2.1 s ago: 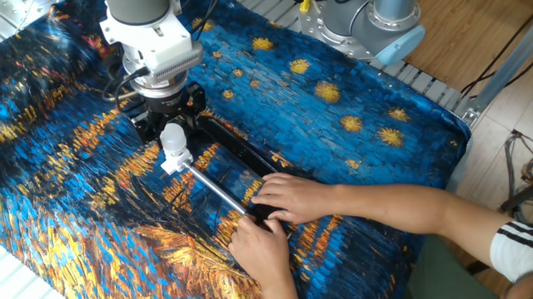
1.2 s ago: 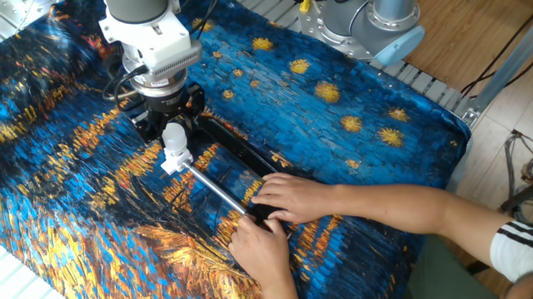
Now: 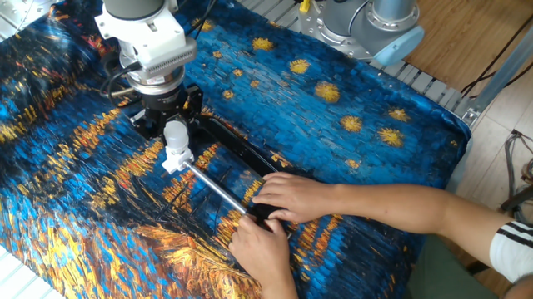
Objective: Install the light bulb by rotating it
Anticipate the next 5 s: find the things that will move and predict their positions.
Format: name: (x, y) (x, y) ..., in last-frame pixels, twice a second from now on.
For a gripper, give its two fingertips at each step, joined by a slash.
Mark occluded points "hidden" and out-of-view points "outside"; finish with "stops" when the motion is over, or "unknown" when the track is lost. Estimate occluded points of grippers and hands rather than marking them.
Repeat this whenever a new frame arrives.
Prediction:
white light bulb: (177, 137) (176, 139) (175, 139) (174, 139) (173, 138) (170, 141) (166, 142) (163, 141) stops
gripper: (185, 132)/(168, 141) (185, 135)/(169, 143) (182, 135)/(167, 142) (177, 139)/(163, 144) (170, 138)/(158, 141) (164, 144)/(155, 145) (156, 143)/(151, 143) (177, 139)/(141, 133) (189, 131)/(148, 126) (188, 123)/(147, 122) (175, 113)/(137, 114)

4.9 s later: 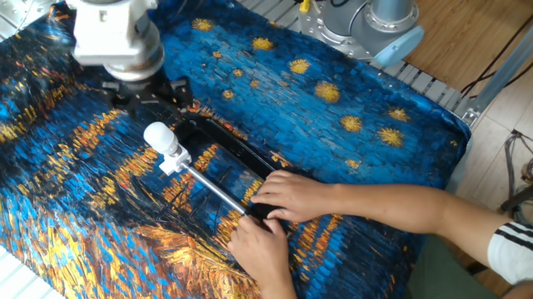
gripper: (180, 117)/(139, 119) (180, 105)/(142, 105) (183, 105)/(142, 106) (176, 121)/(135, 126) (169, 123)/(130, 131) (178, 125)/(142, 132) (180, 126)/(147, 131) (174, 125)/(142, 129) (176, 129)/(146, 133) (178, 132)/(149, 136) (178, 133)/(153, 135)

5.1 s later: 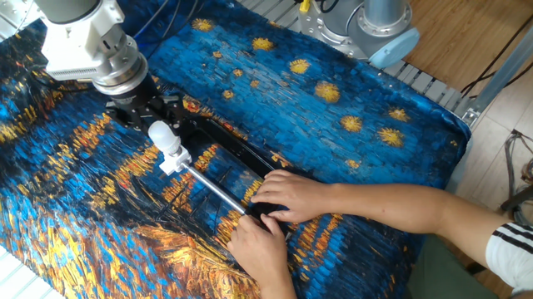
gripper: (178, 133)/(153, 135) (174, 137)/(153, 137) (174, 142)/(153, 141) (172, 146)/(152, 143) (172, 143)/(154, 140) (172, 143)/(155, 139) (172, 144)/(156, 139) (176, 140)/(159, 136) (176, 137)/(161, 132) (181, 137)/(160, 131) (184, 138)/(157, 131)

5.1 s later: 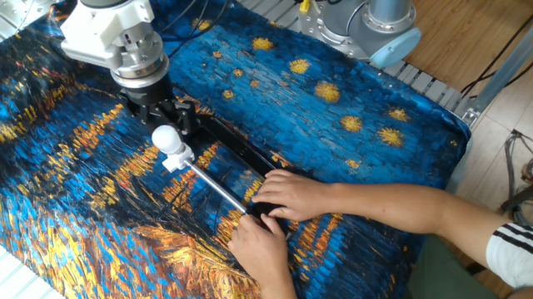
gripper: (185, 139)/(157, 132) (186, 138)/(158, 134) (185, 139)/(154, 139) (183, 134)/(151, 138) (187, 132)/(155, 138) (192, 132)/(161, 140) (186, 133)/(154, 144) (185, 135)/(153, 146) (188, 139)/(158, 150) (184, 143)/(162, 149) (176, 143)/(163, 145)

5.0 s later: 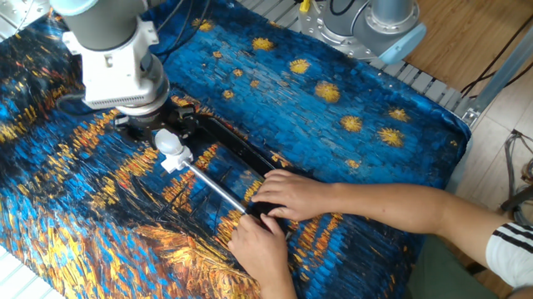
white light bulb: (169, 144) (166, 145) (164, 140) (163, 138) (163, 139) (162, 142) (162, 143) (161, 142) (160, 140) (161, 138) (166, 133)
gripper: (176, 143)/(163, 145) (174, 146)/(160, 146) (172, 144)/(159, 142) (172, 136)/(159, 133) (171, 134)/(159, 131) (171, 142)/(158, 139) (168, 145)/(156, 142) (168, 141)/(156, 139) (169, 138)/(158, 135) (170, 132)/(159, 130) (173, 131)/(161, 128)

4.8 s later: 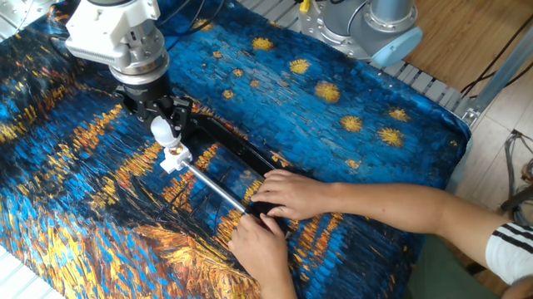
gripper: (172, 131)/(160, 128) (174, 134)/(163, 131) (174, 135)/(163, 133) (171, 137)/(160, 135) (171, 137)/(160, 134) (172, 128)/(160, 125) (172, 130)/(163, 128) (174, 138)/(163, 136) stops

